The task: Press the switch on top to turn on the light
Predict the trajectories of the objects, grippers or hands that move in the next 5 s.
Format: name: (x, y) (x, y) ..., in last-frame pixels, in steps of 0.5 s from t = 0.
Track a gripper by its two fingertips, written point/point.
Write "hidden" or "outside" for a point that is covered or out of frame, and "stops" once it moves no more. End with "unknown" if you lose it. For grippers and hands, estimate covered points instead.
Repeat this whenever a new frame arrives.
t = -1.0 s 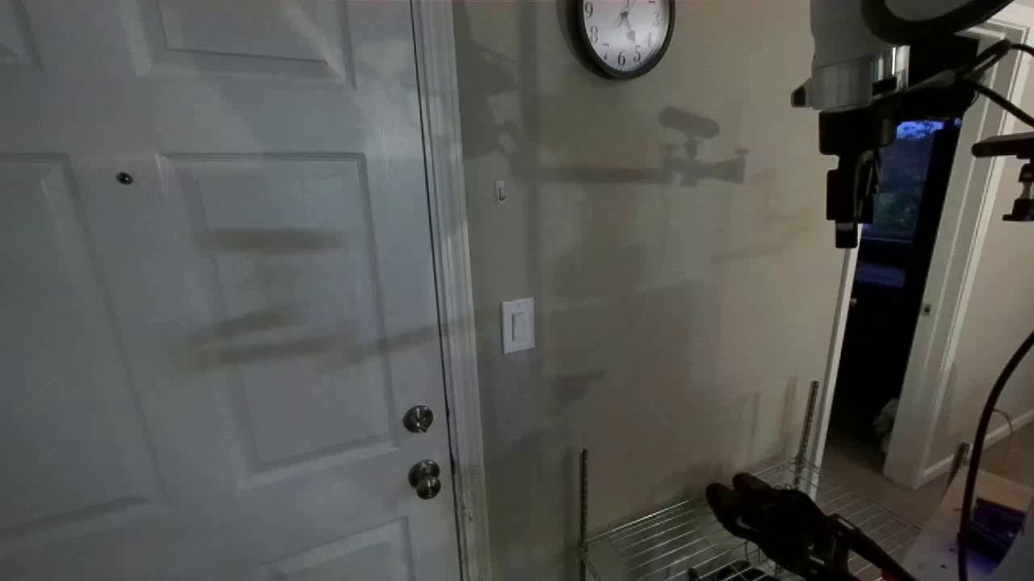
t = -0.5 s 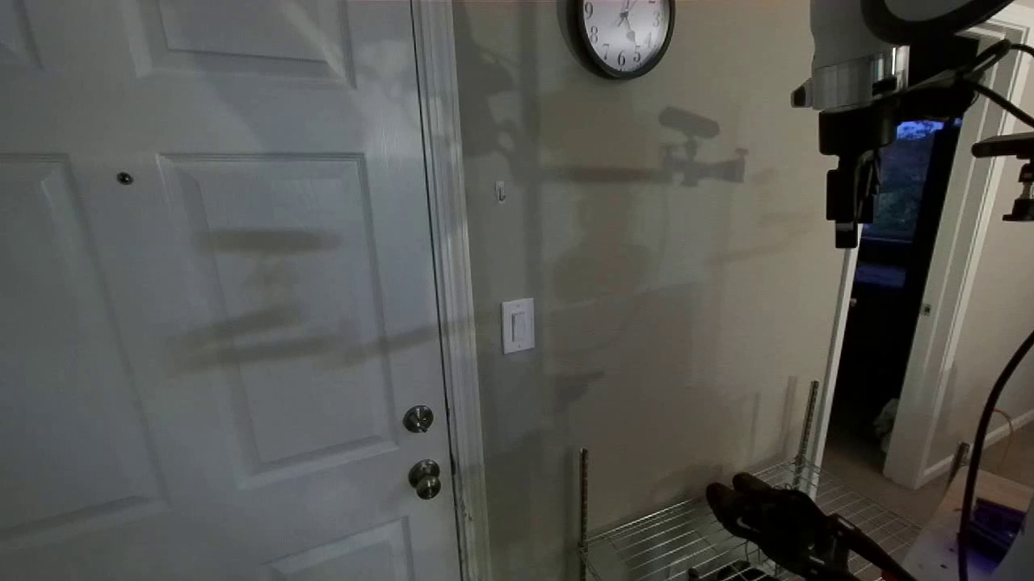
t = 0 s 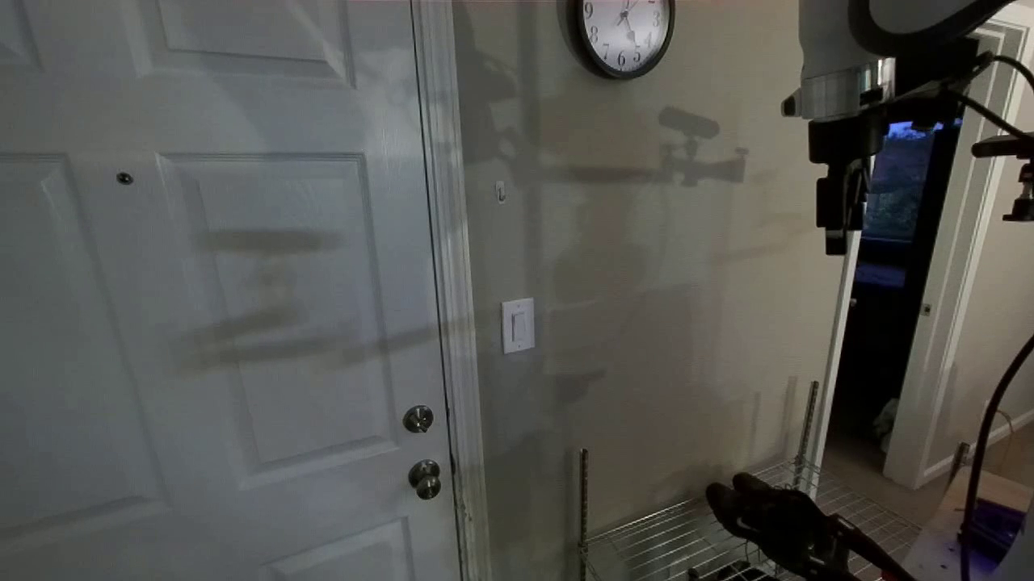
gripper: (855, 230)/(837, 253) (787, 261)/(765, 284) (722, 279)/(694, 300) (680, 283)/(648, 304) (649, 277)/(613, 295) (647, 278)/(611, 296) (642, 279)/(606, 296) (595, 307)/(573, 315) (562, 320)/(559, 321) (547, 323)/(547, 323) (537, 322)/(537, 322)

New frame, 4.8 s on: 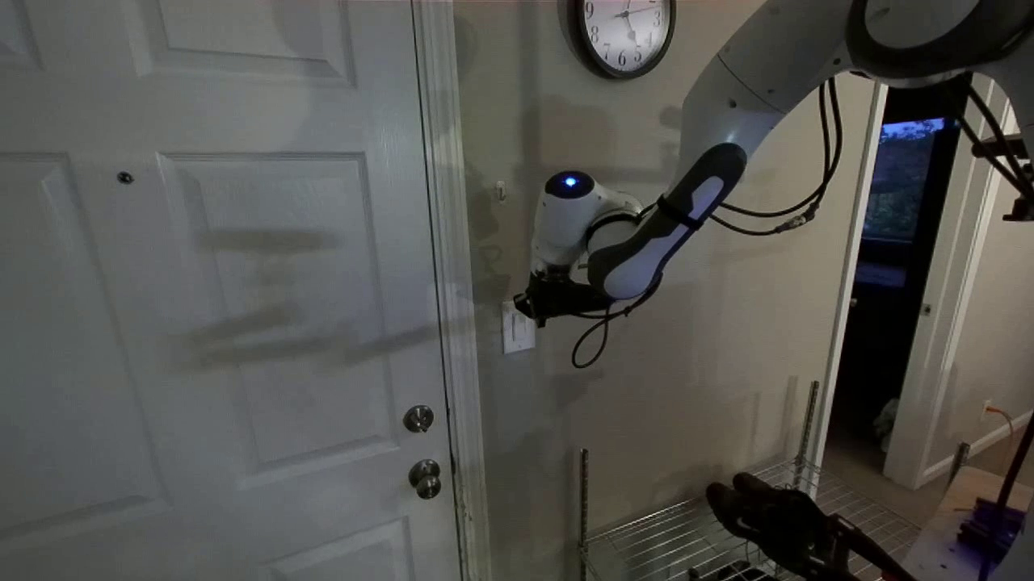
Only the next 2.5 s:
gripper: (541, 323)/(540, 323) (531, 316)/(530, 316) stops

